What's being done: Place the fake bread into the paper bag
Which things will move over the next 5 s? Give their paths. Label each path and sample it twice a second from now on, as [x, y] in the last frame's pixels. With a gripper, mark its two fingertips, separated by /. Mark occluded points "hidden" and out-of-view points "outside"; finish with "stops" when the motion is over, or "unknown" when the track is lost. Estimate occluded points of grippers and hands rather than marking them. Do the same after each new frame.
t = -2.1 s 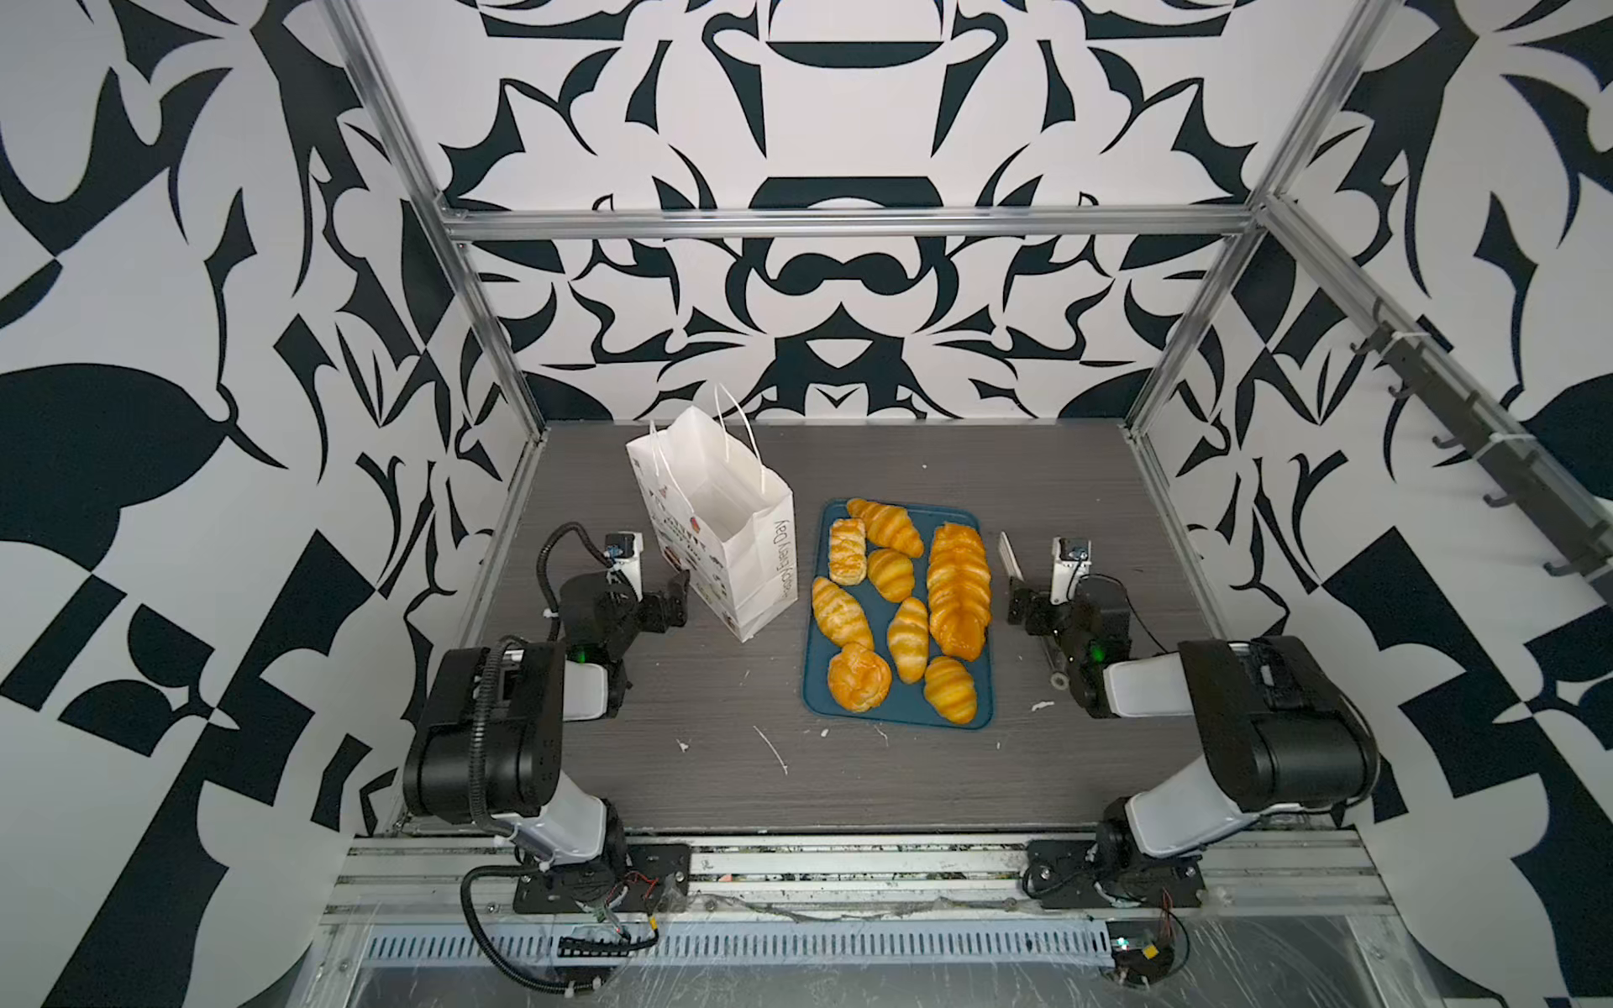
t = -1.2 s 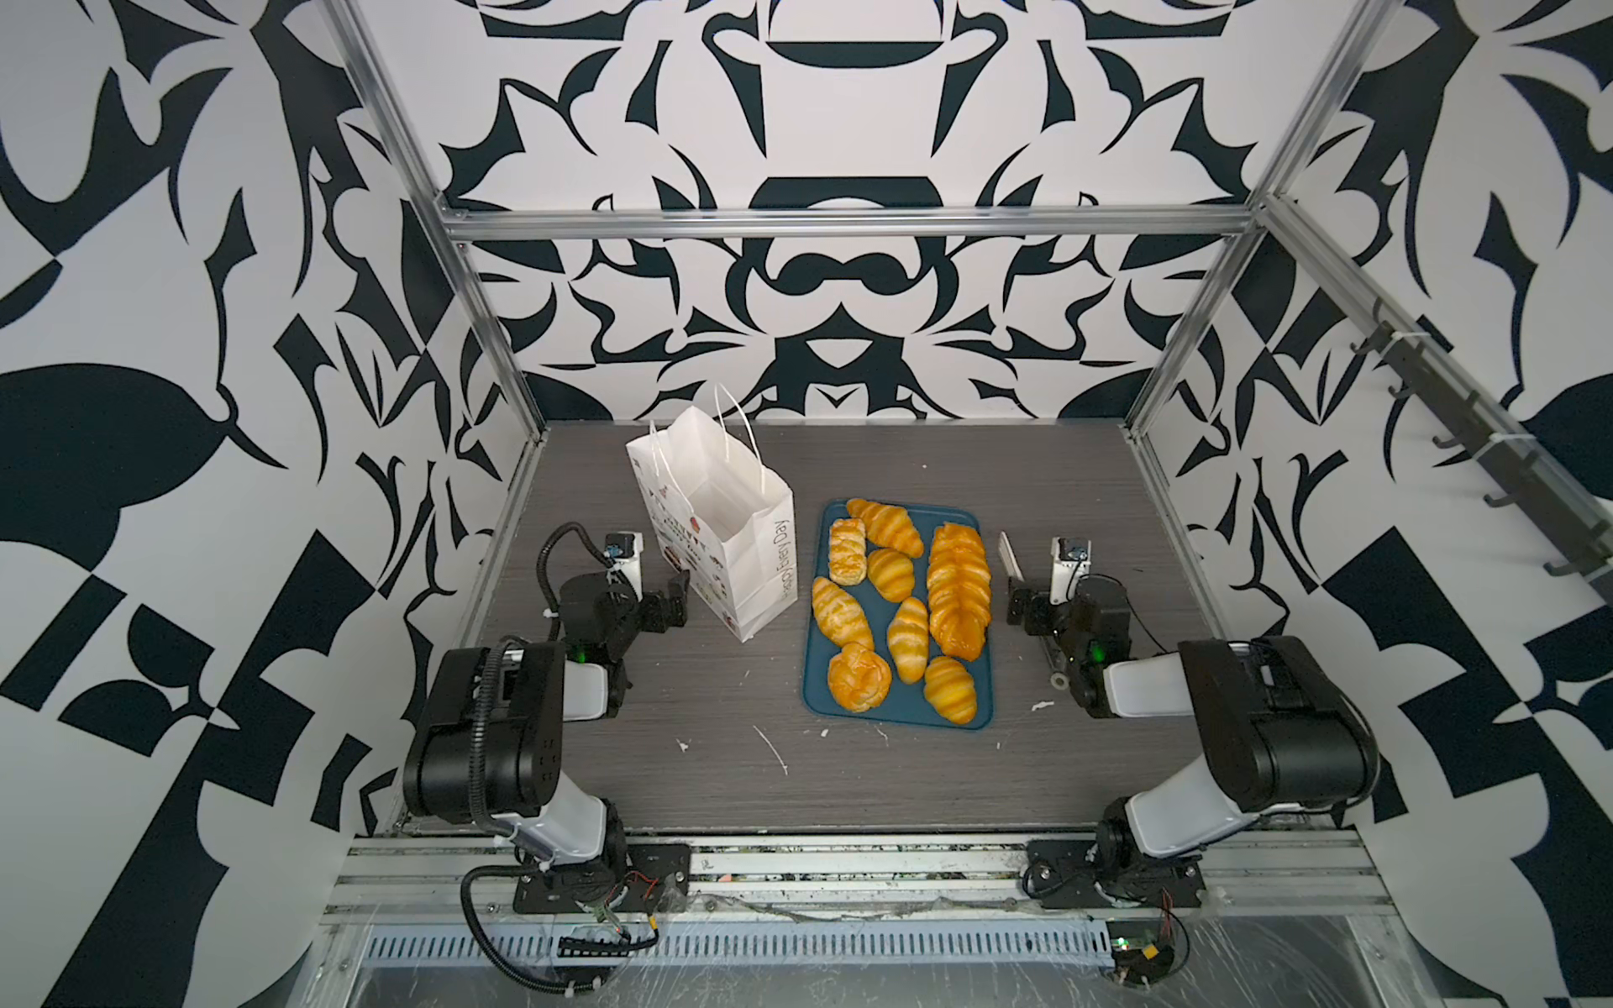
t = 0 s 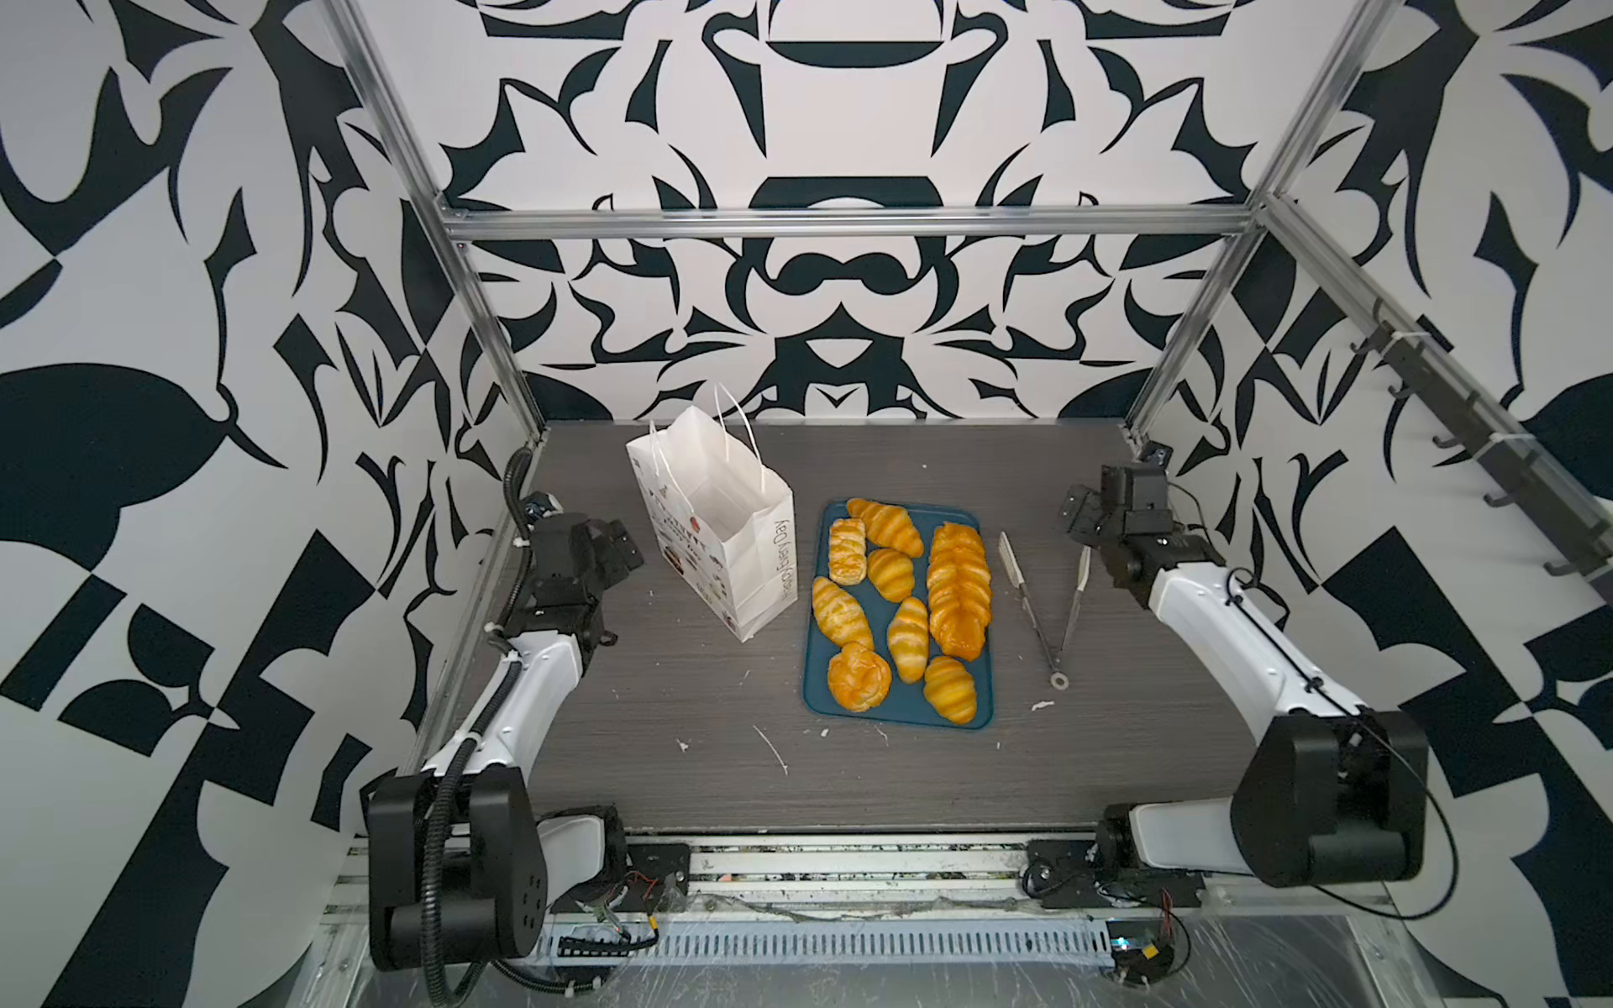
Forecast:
robot's left gripper: [559, 564]/[618, 531] [566, 568]/[616, 521] [583, 532]/[623, 487] [586, 454]/[620, 419] [630, 452]/[657, 428] [653, 440]/[674, 422] [674, 446]/[680, 441] [668, 461]/[669, 460] [668, 467]/[669, 466] [660, 470]/[661, 470] [647, 469]/[648, 468]
robot's right gripper: [1080, 505]/[1146, 531] [1083, 517]/[1149, 547] [1061, 529]/[1124, 558] [1049, 570]/[1109, 601] [1041, 569]/[1095, 603] [1034, 562]/[1086, 598] [1029, 579]/[1081, 612] [1032, 614]/[1092, 644] [1028, 632]/[1090, 654] [1022, 620]/[1082, 637] [1019, 628]/[1077, 644]

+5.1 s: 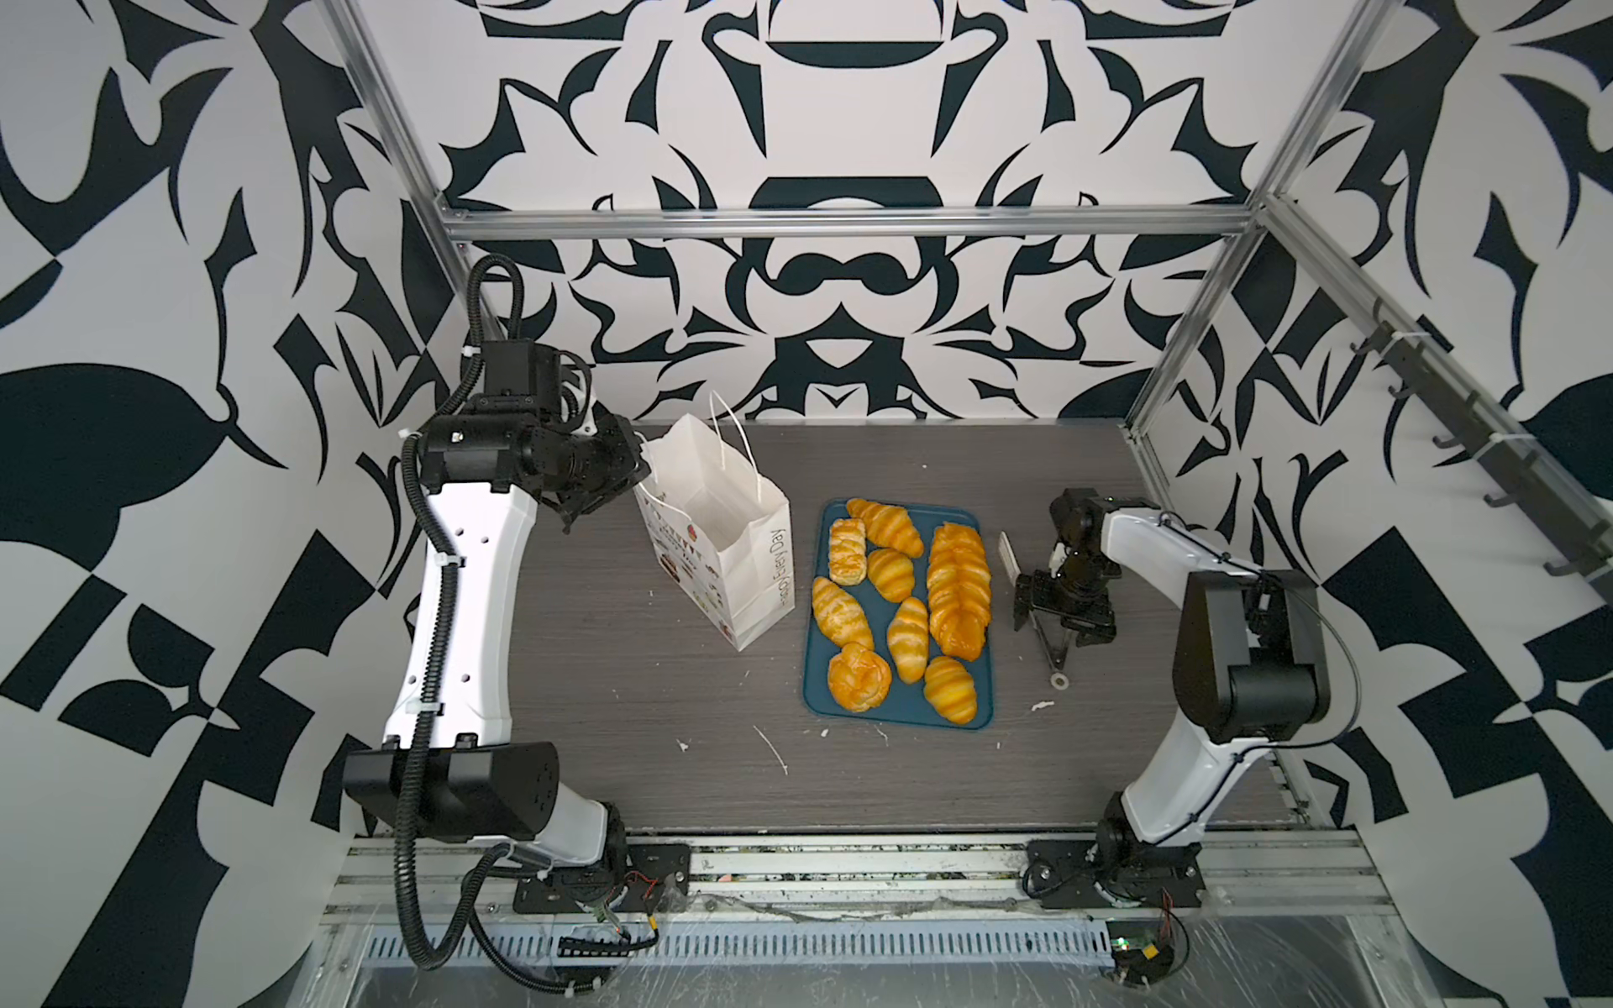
metal tongs with white slotted tips: [1048, 607] [1048, 607] [1048, 607] [1048, 607] [1048, 607] [1053, 600] [1061, 590] [1070, 583] [1078, 572] [1067, 561] [1036, 574]
robot's right gripper: [1018, 628]/[1076, 644] [1021, 631]/[1078, 647] [1025, 630]/[1077, 644] [1027, 630]/[1075, 643] [1029, 632]/[1069, 643] [1033, 623]/[1072, 634] [1041, 616]/[1079, 627] [1052, 609]/[1088, 619] [1064, 599]/[1097, 608] [1050, 588]/[1079, 598] [1016, 597]/[1045, 607]

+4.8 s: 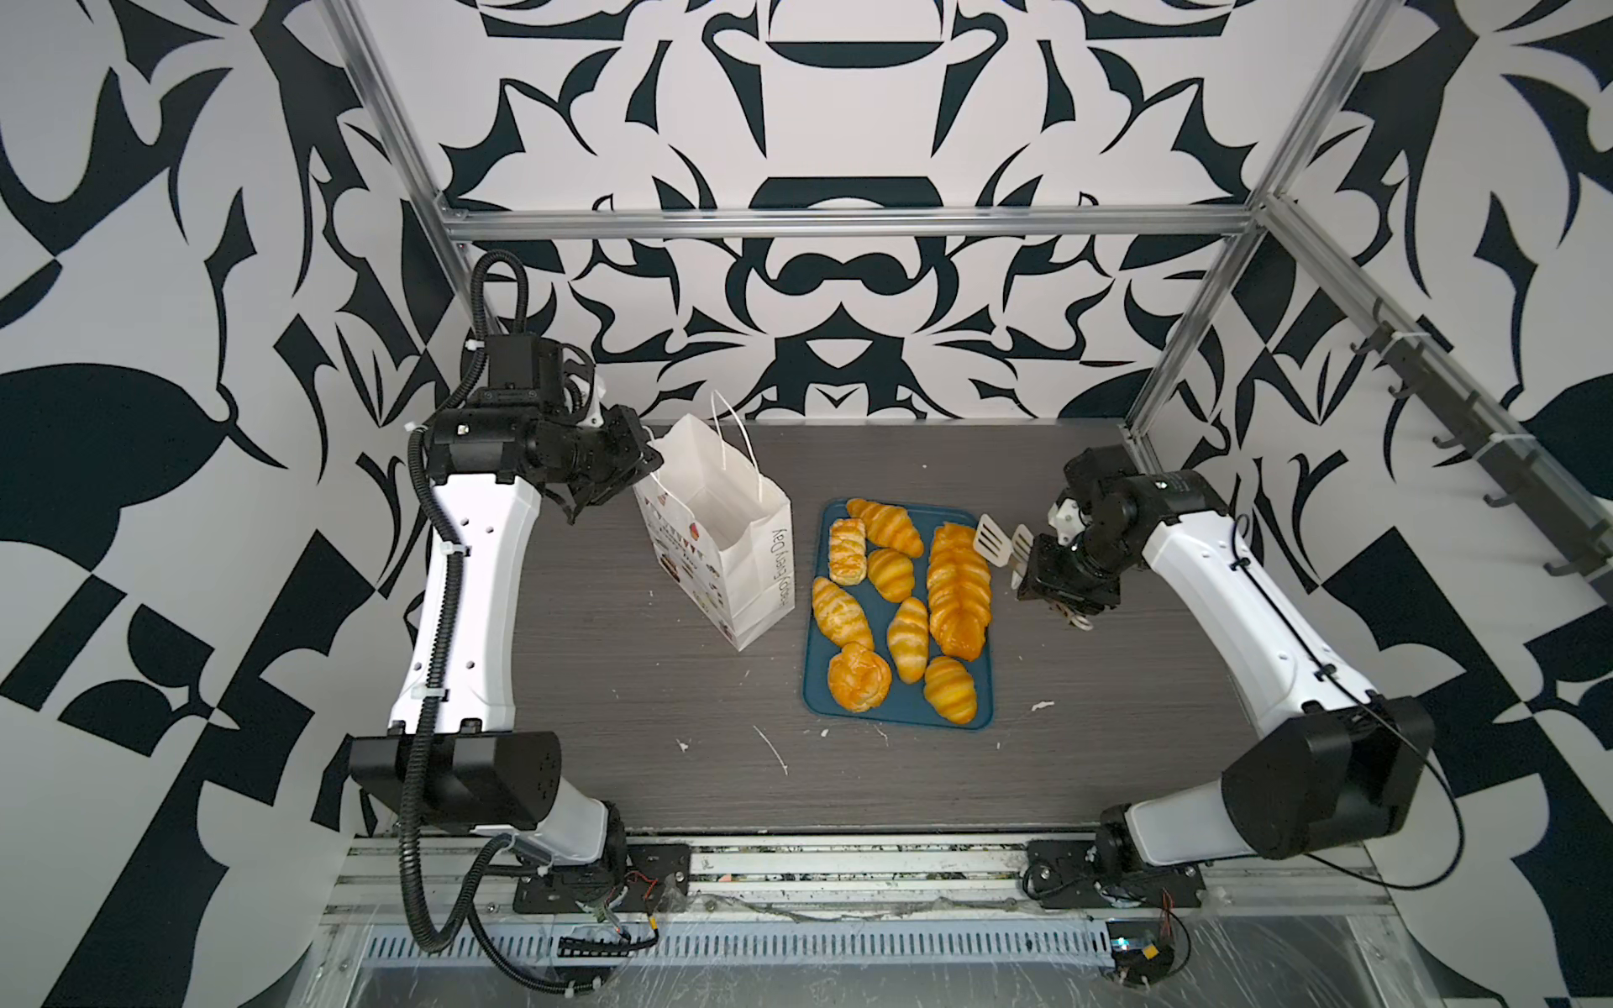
metal tongs with white slotted tips: [1038, 570] [1030, 584] [1023, 595] [1017, 595] [1016, 597] [1014, 597] [1011, 599] [1011, 600] [1015, 590] [1017, 573] [1008, 543]
long braided bread loaf: [958, 592] [958, 592] [958, 592] [958, 592] [958, 592] [958, 592] [958, 592] [958, 592] [964, 580] [960, 556] [939, 517]
robot's right gripper: [1021, 595]/[1050, 605] [1012, 611]/[1040, 620] [1005, 618]/[1034, 626] [1001, 618]/[1028, 626] [1003, 621]/[1028, 628] [1002, 622]/[1026, 629] [1004, 622]/[1020, 627] [1004, 621]/[1018, 625] [1008, 612]/[1021, 615] [1010, 600]/[1023, 604] [999, 567]/[1011, 571]

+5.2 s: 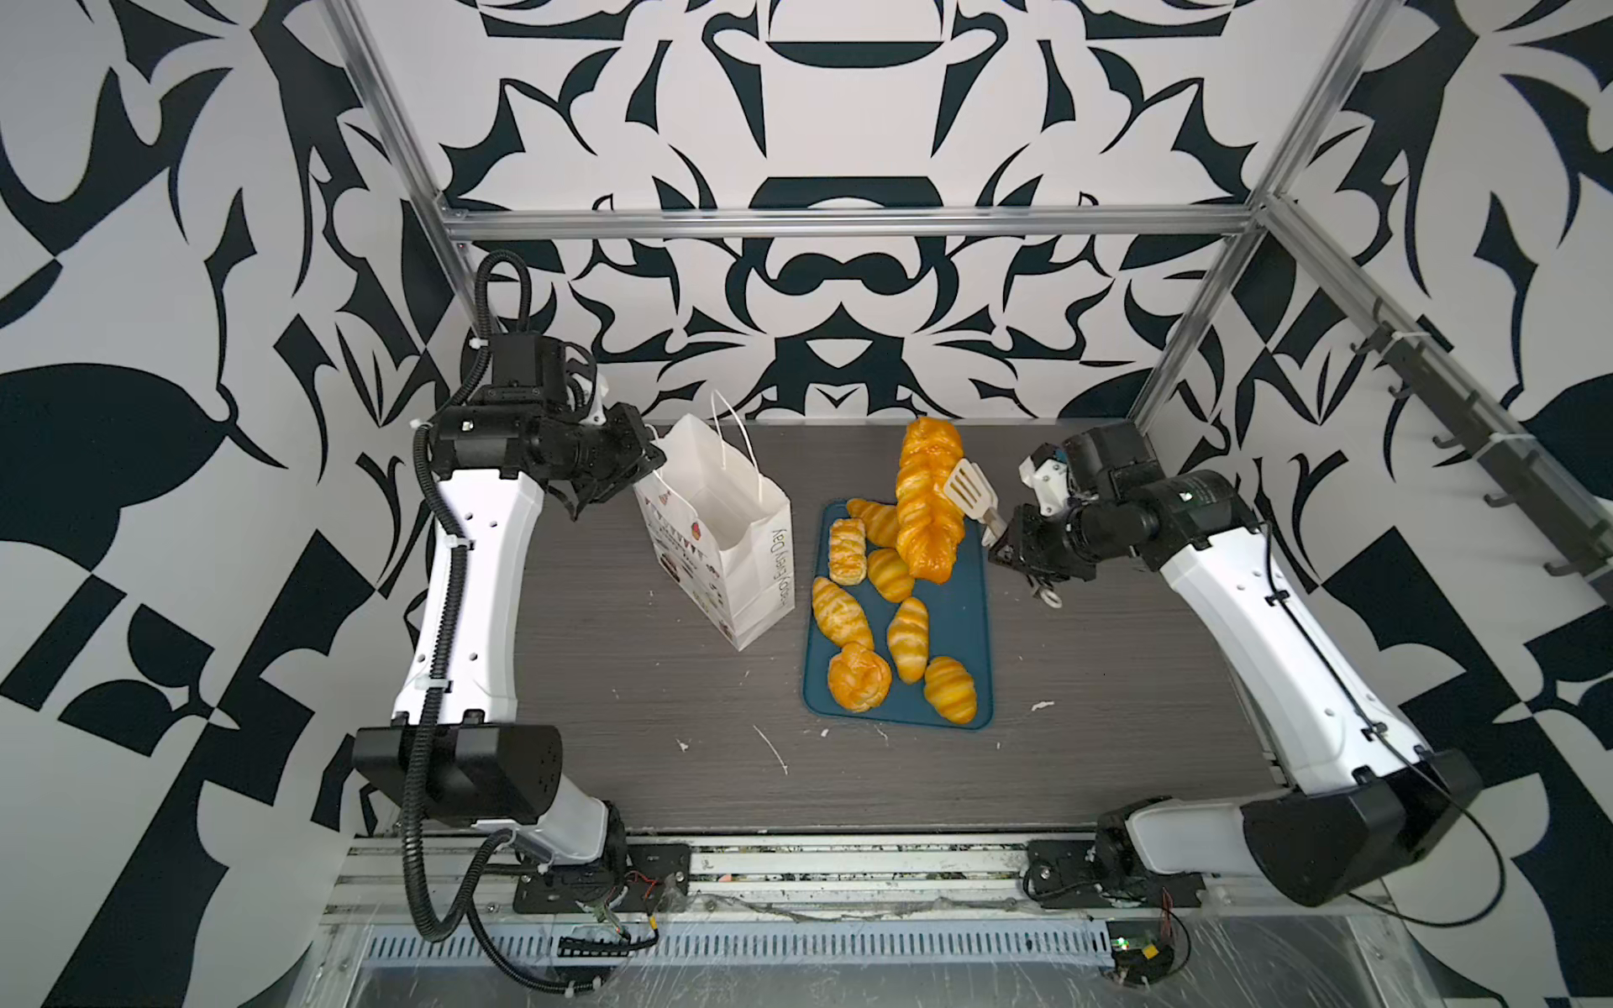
metal tongs with white slotted tips: [1003, 532] [970, 475] [912, 442] [841, 425] [808, 440] [790, 466] [783, 474] [786, 466] [790, 473] [796, 485] [803, 501]
long braided bread loaf: [930, 501] [883, 426] [815, 390] [736, 372] [703, 396] [689, 435] [686, 447] [692, 434] [698, 445] [704, 462] [711, 474]
robot's right gripper: [990, 556]/[1002, 559] [961, 502]/[973, 503] [902, 471]/[913, 471] [838, 455]/[849, 453] [787, 474]/[798, 471] [781, 504]/[793, 501] [784, 515]/[795, 512] [786, 496]/[796, 494] [786, 495]/[796, 494] [793, 518]/[804, 516] [804, 529]/[815, 526]

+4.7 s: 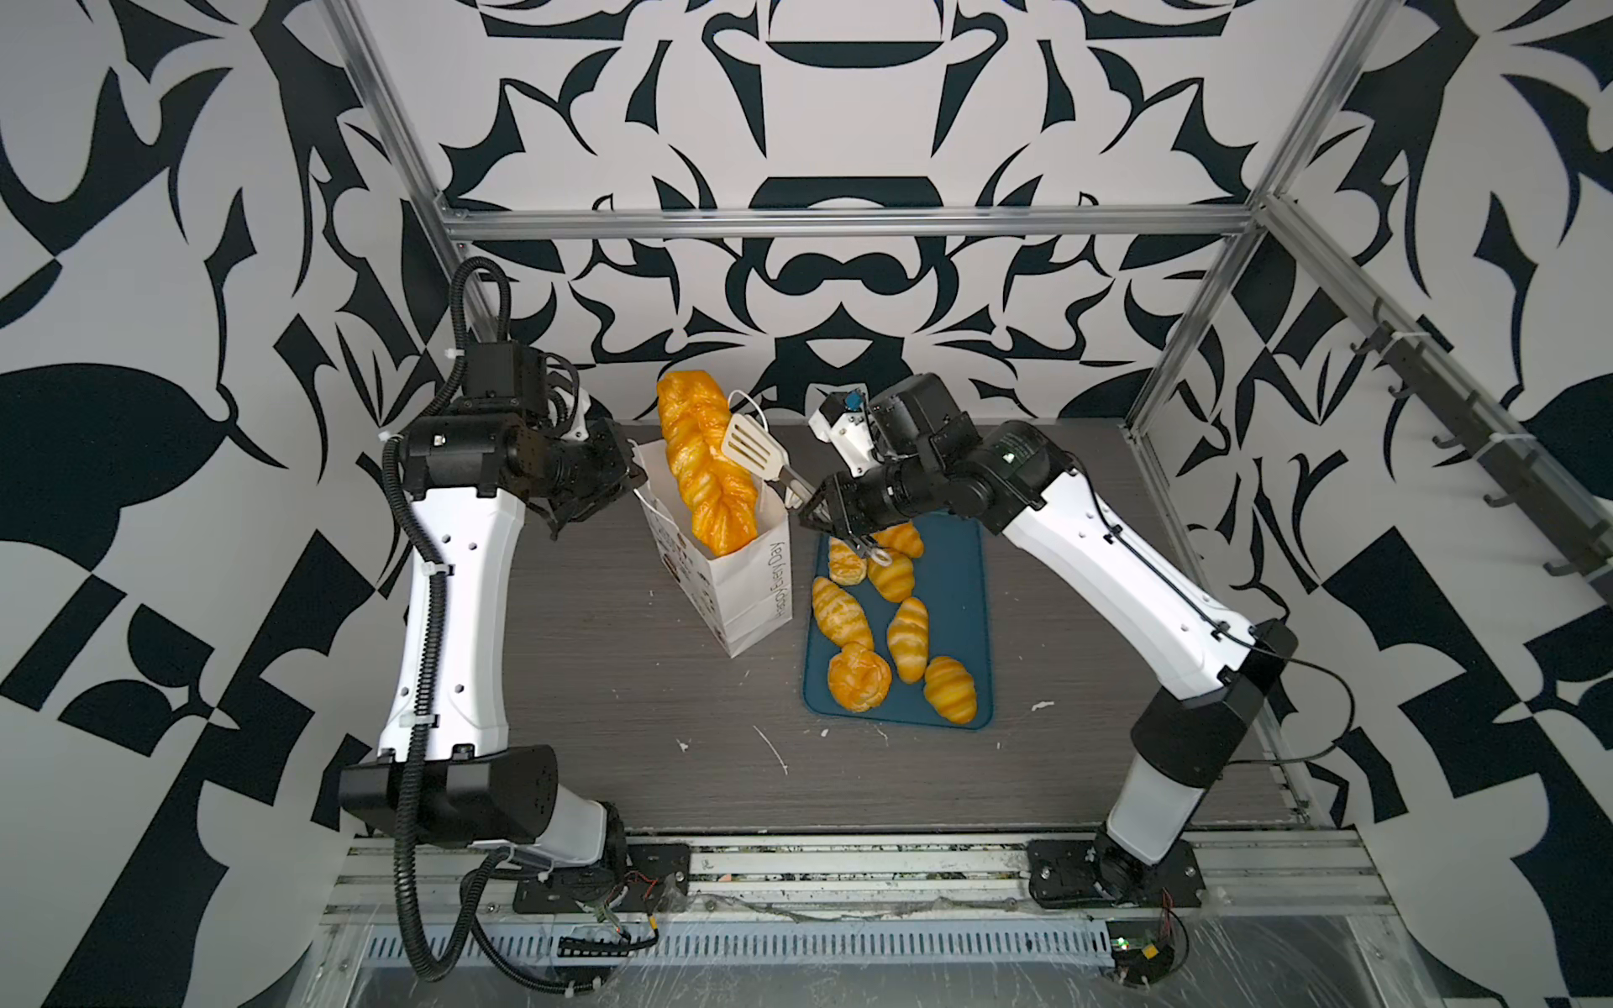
metal tongs with white slotted tips: [801, 489] [804, 509] [808, 515] [809, 515] [809, 514] [809, 509] [813, 481] [869, 444] [925, 462] [959, 498] [964, 532]
long braided bread loaf: [708, 464] [713, 481] [717, 488] [716, 487] [716, 486] [708, 536] [706, 554] stops
robot's right gripper: [800, 520]/[811, 518] [806, 539]/[817, 535] [811, 544]/[822, 541] [810, 543]/[822, 539] [808, 544]/[824, 538] [808, 543]/[825, 537] [809, 519]/[826, 513] [856, 487]/[873, 481] [938, 470]/[957, 470] [946, 528]/[964, 530] [953, 568]/[972, 570]

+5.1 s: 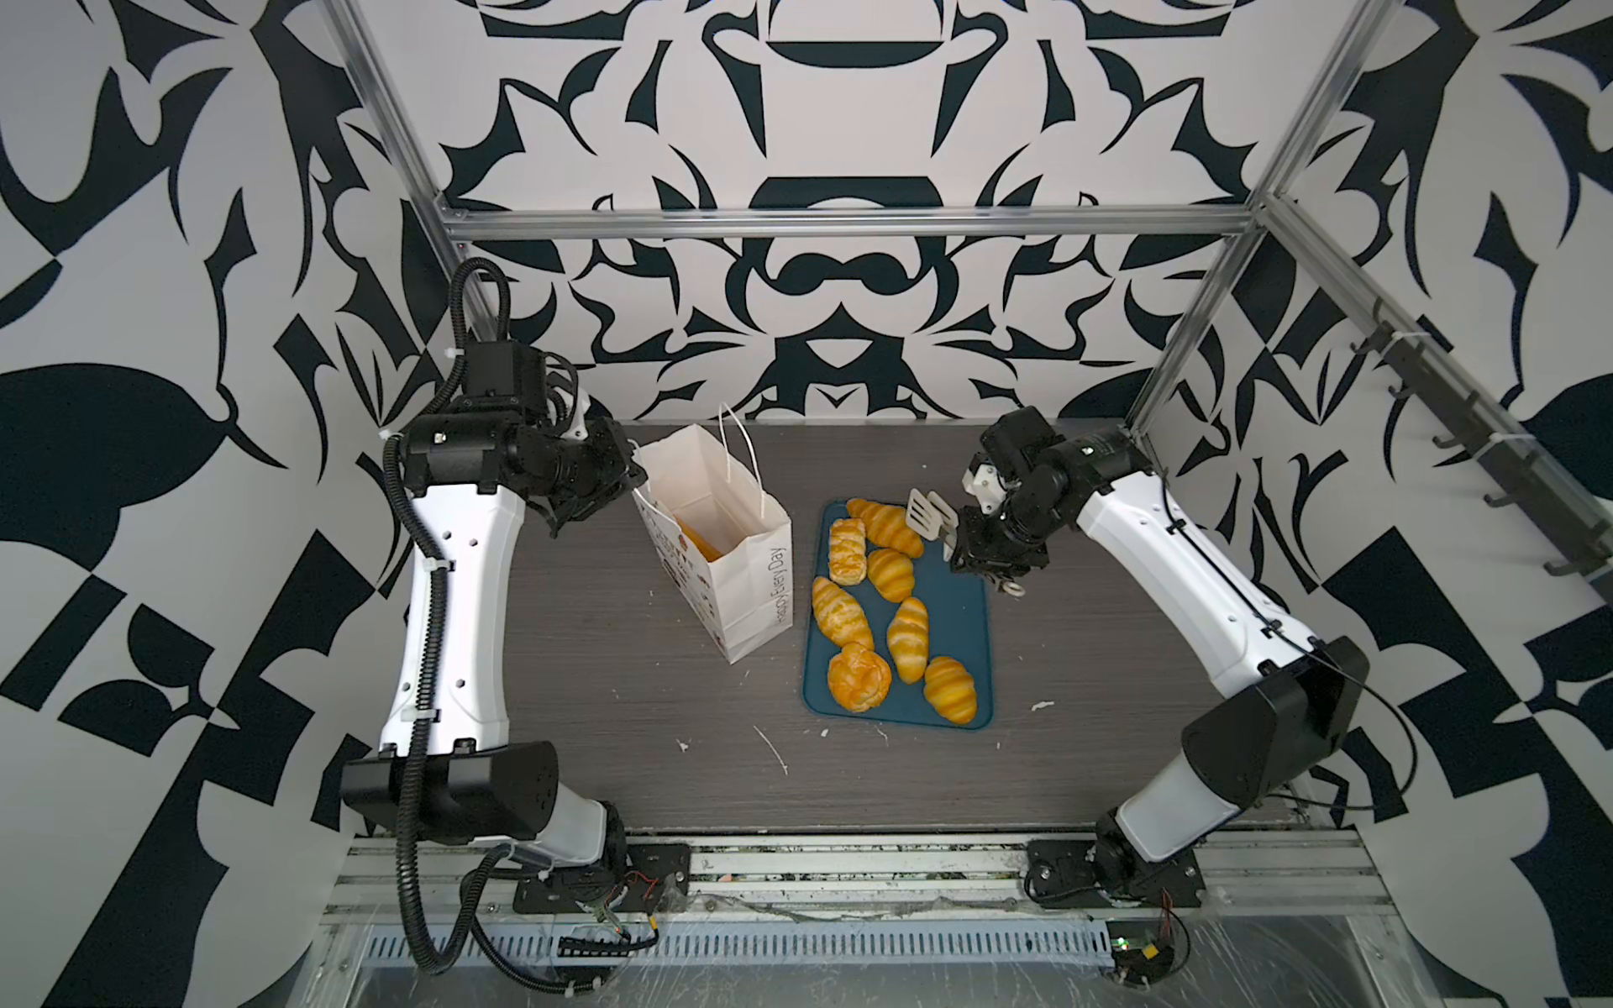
metal tongs with white slotted tips: [965, 539] [959, 556] [948, 569] [938, 572] [935, 574] [929, 582] [928, 584] [933, 571] [935, 524] [928, 488] [895, 466]
small striped bread roll: [890, 575] [890, 575] [890, 575] [890, 575] [890, 575] [890, 575] [890, 574] [891, 562] [886, 508] [873, 461] [823, 423]
robot's right gripper: [952, 569]/[972, 571] [948, 587]/[972, 591] [938, 596]/[965, 599] [929, 601]/[955, 604] [925, 600]/[952, 603] [922, 605]/[950, 608] [921, 608]/[945, 610] [927, 599]/[947, 600] [927, 550]/[947, 552] [923, 515]/[942, 519] [895, 481]/[910, 483]

